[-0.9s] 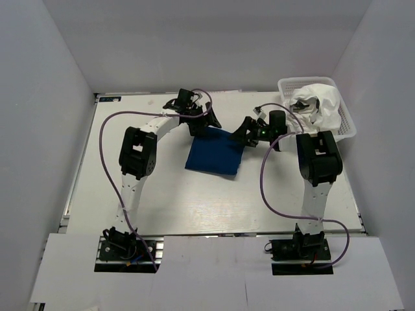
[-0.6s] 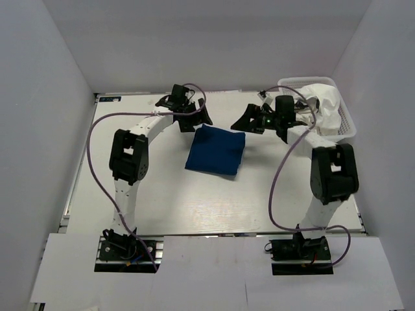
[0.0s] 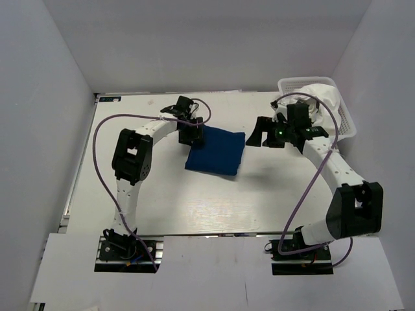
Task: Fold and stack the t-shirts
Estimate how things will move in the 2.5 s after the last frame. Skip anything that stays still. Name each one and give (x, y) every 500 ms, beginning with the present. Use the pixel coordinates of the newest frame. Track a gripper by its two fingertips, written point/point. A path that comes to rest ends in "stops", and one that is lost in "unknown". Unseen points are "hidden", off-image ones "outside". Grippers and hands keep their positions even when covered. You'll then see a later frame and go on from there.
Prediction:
folded blue t-shirt: (216, 151) (214, 152) (174, 137) (137, 121) (128, 119) (124, 118)
robot's left gripper: (192, 144)/(205, 143) (196, 145)/(199, 145) (153, 132)/(156, 132) (117, 114)/(120, 114) (102, 112)/(108, 112) (100, 113)/(120, 108)
robot's right gripper: (247, 143)/(262, 143) (252, 146)/(269, 146) (254, 145)/(271, 145) (252, 133)/(270, 134) stops

